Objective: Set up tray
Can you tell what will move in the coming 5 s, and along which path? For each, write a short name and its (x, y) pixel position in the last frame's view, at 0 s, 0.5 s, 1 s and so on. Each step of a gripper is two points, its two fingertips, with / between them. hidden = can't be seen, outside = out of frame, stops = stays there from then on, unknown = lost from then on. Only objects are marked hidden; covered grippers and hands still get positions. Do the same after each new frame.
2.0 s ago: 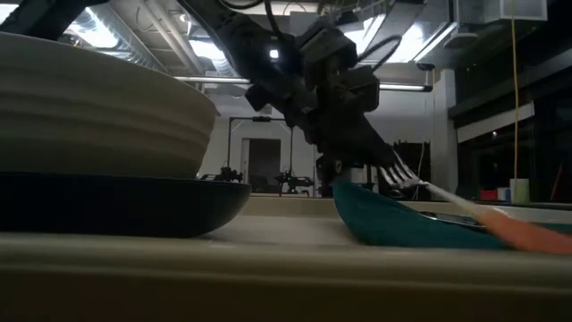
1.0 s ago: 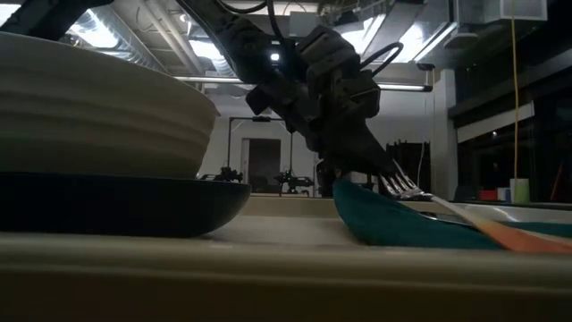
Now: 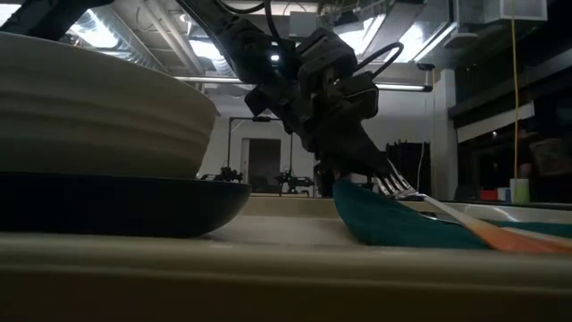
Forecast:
fork with orange handle: (470, 222) (470, 222) (463, 222) (456, 222) (452, 227) stops
robot's left gripper: (383, 171)/(383, 171) (383, 172)/(383, 170) (383, 172)/(383, 168) (383, 174)/(384, 166) (391, 167)/(392, 158) (389, 166)/(390, 158) outside outside outside outside outside

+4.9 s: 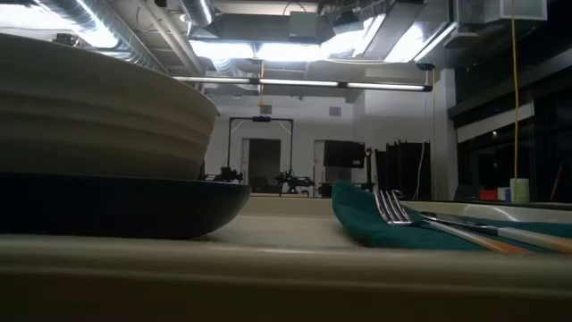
robot's right gripper: outside outside outside (353, 60)/(369, 70) (355, 135)/(377, 142) (364, 162)/(386, 166) (383, 189)/(407, 195) (362, 187)/(384, 196) (363, 186)/(385, 196) (378, 171)/(399, 176) (379, 186)/(400, 192)

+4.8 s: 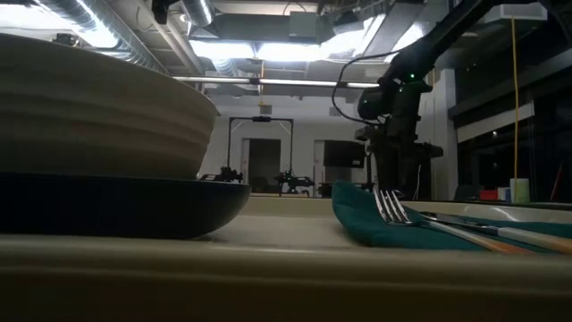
spoon with orange handle: hidden hidden hidden hidden hidden hidden hidden (353, 126) (371, 81) (379, 63) (363, 37)
robot's left gripper: outside outside outside outside outside outside outside outside outside (268, 7)/outside (276, 19)/outside
robot's right gripper: (381, 179)/(402, 185) (377, 191)/(399, 198) (374, 197)/(396, 206) (370, 197)/(383, 203) (371, 200)/(380, 204) (369, 207)/(376, 211) (353, 195)/(354, 196) (356, 123)/(356, 124) (412, 81)/(412, 82) (425, 68)/(425, 69) (410, 55)/(411, 57)

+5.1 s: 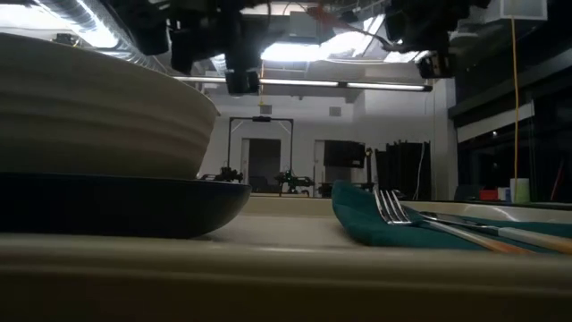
spoon with orange handle: (357, 30) (338, 34) (333, 24) (326, 23) (319, 22) (314, 21) (311, 18) (309, 16) (310, 27) (312, 42) (315, 57)
robot's left gripper: (280, 26)/outside (300, 10)/outside (299, 39)/(298, 6) (302, 38)/(302, 7) (311, 26)/outside (320, 25)/outside (319, 14)/(319, 12) (321, 14)/(321, 14) (326, 17)/(326, 17) (322, 45)/(322, 45) (314, 59)/(314, 59)
robot's right gripper: (404, 51)/(404, 52) (382, 49)/(383, 50) (382, 47)/(382, 49) (372, 44)/(372, 45) (364, 46)/(365, 47) (362, 45)/(363, 46) (362, 44)/(362, 45) (359, 29)/(360, 34) (357, 20)/(360, 41) (363, 20)/(367, 43) (370, 11)/(372, 29)

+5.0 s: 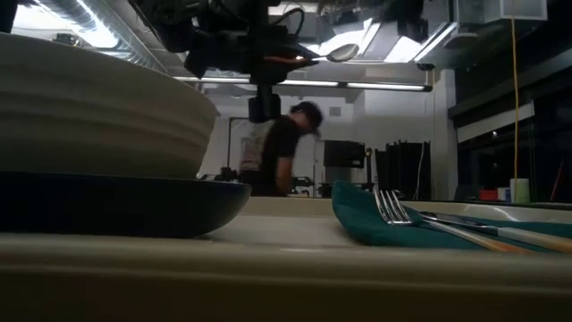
spoon with orange handle: (315, 57) (345, 68) (369, 78) (370, 76) (389, 53) (369, 37) (350, 20) (341, 9) (349, 4) (350, 3) (345, 3)
robot's left gripper: (314, 59)/(314, 59) (372, 70)/(372, 70) (384, 80)/(384, 80) (373, 100)/(373, 100) (399, 65)/(399, 65) (406, 68)/(406, 68) (392, 23)/(392, 23) (353, 16)/(353, 16) outside outside outside
robot's right gripper: (370, 11)/(372, 29) outside/(360, 10) outside/(355, 3) outside outside outside outside outside outside outside outside

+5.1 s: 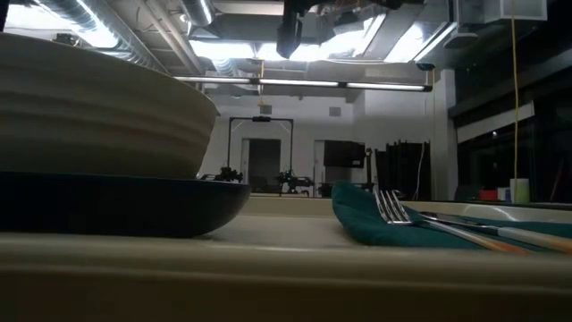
spoon with orange handle: (343, 3) hidden hidden hidden hidden (420, 29) (377, 90) (382, 174) (392, 192) (386, 205) (382, 211)
robot's right gripper: outside outside outside outside outside (364, 43)/(363, 45) (341, 80)/(341, 81) (353, 134)/(353, 135) (355, 144)/(355, 145) (357, 176)/(357, 177) (357, 181)/(357, 181)

